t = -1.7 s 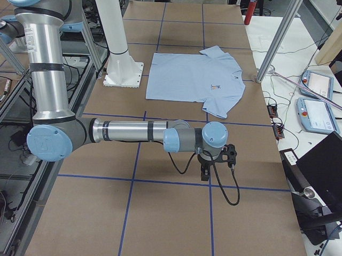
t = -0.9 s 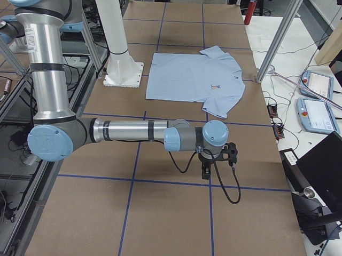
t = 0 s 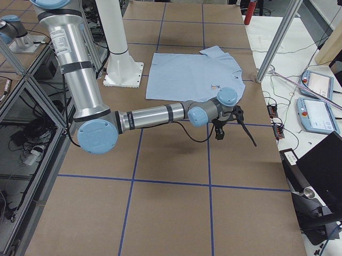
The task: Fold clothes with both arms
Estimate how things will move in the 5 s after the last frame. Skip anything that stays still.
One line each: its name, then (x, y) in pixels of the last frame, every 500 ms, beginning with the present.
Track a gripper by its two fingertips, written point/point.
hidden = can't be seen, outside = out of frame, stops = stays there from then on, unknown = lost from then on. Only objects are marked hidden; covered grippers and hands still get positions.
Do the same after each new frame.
robot's right gripper: (214, 123)/(217, 138) (215, 110)/(218, 123) (217, 103)/(221, 114) (220, 107)/(223, 118) (222, 109)/(225, 119) (223, 111)/(225, 119) (223, 112)/(226, 119) (223, 113)/(225, 120) (223, 114)/(225, 120) (224, 116)/(224, 117) (223, 106)/(223, 106)

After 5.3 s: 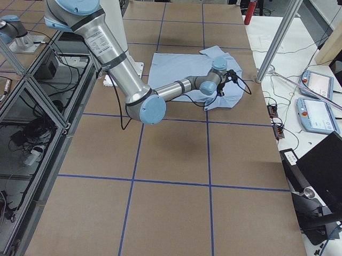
robot's left gripper: outside/(201, 1) outside/(200, 1) outside/(201, 1) outside/(204, 1) (206, 9)/(206, 12) (205, 25)/(207, 28) (213, 40)/(216, 44) (213, 44)/(216, 49) stops
robot's right gripper: (218, 94)/(218, 95) (217, 79)/(217, 79) (220, 78)/(221, 81) (222, 71)/(225, 81) (216, 71)/(218, 81) (210, 76)/(213, 86) (207, 80)/(210, 90) stops

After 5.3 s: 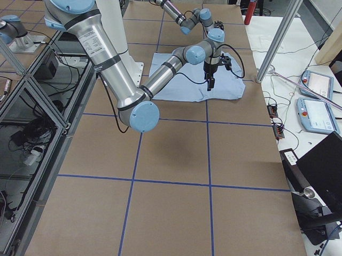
robot's left gripper: (215, 44)/(217, 49) (215, 45)/(217, 49) (216, 46)/(217, 49) (216, 47)/(217, 48) (215, 46)/(215, 46) (222, 58)/(222, 58) (223, 62)/(223, 63) (220, 58)/(223, 63) (206, 44)/(208, 49) (192, 31)/(192, 35) (190, 29)/(190, 33)
robot's right gripper: (206, 80)/(209, 91) (206, 80)/(209, 91) (206, 80)/(209, 91) (206, 81)/(209, 91) (207, 82)/(209, 92) (207, 82)/(210, 93) (207, 83)/(210, 93) (207, 85)/(210, 96) (196, 83)/(196, 95) (169, 80)/(167, 91) (156, 89)/(154, 98)

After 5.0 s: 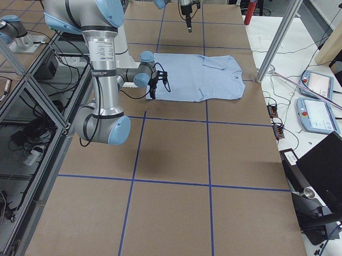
robot's left gripper: (190, 29)/(190, 33) (190, 28)/(190, 32) (190, 28)/(190, 32) (190, 28)/(190, 31) (190, 28)/(190, 32) (179, 38)/(180, 42) (164, 47)/(165, 52) (155, 50)/(157, 56) (155, 51)/(156, 57) stops
robot's right gripper: (156, 89)/(154, 98) (153, 93)/(152, 102) (151, 94)/(150, 101) (149, 96)/(149, 99) (148, 97)/(148, 97) (150, 93)/(150, 94) (153, 92)/(153, 92) (154, 89)/(154, 89) stops

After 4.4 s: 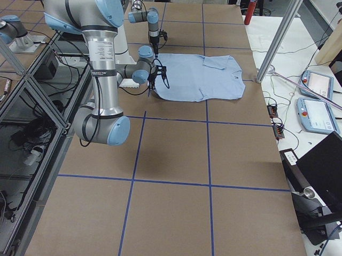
light blue t-shirt: (196, 77) (196, 77) (196, 77) (196, 77) (194, 76) (189, 75) (183, 74) (182, 73) (187, 74) (191, 74) (193, 75)
robot's left gripper: (155, 52)/(156, 58) (155, 53)/(156, 58) (155, 55)/(156, 57) (155, 55)/(155, 55) (154, 50)/(154, 50) (146, 43)/(146, 44) (138, 37)/(138, 37) (148, 36)/(148, 36) (161, 35)/(161, 35) (176, 38)/(176, 38) (189, 37)/(189, 38)
robot's right gripper: (154, 89)/(154, 89) (154, 89)/(154, 89) (154, 89)/(154, 89) (154, 88)/(154, 88) (153, 85)/(153, 86) (142, 83)/(142, 83) (131, 79)/(130, 79) (145, 77)/(145, 78) (168, 76)/(167, 76) (186, 74)/(186, 75) (196, 75)/(196, 75)

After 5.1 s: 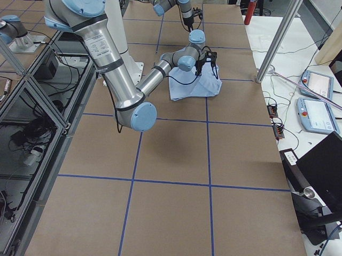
robot's left gripper: (192, 38)/(193, 38) (199, 44)/(199, 44) (203, 47)/(203, 48) (204, 48)/(204, 48) (205, 47)/(205, 48) (205, 46)/(206, 48) (204, 40)/(207, 46) (202, 37)/(205, 42) stops
robot's right gripper: (200, 75)/(200, 75) (209, 78)/(209, 78) (214, 83)/(214, 83) (215, 82)/(215, 82) (211, 83)/(211, 83) (214, 81)/(213, 84) (204, 77)/(202, 87) (181, 87)/(179, 98) (176, 91)/(174, 101) (177, 93)/(176, 102) (177, 97)/(177, 100)

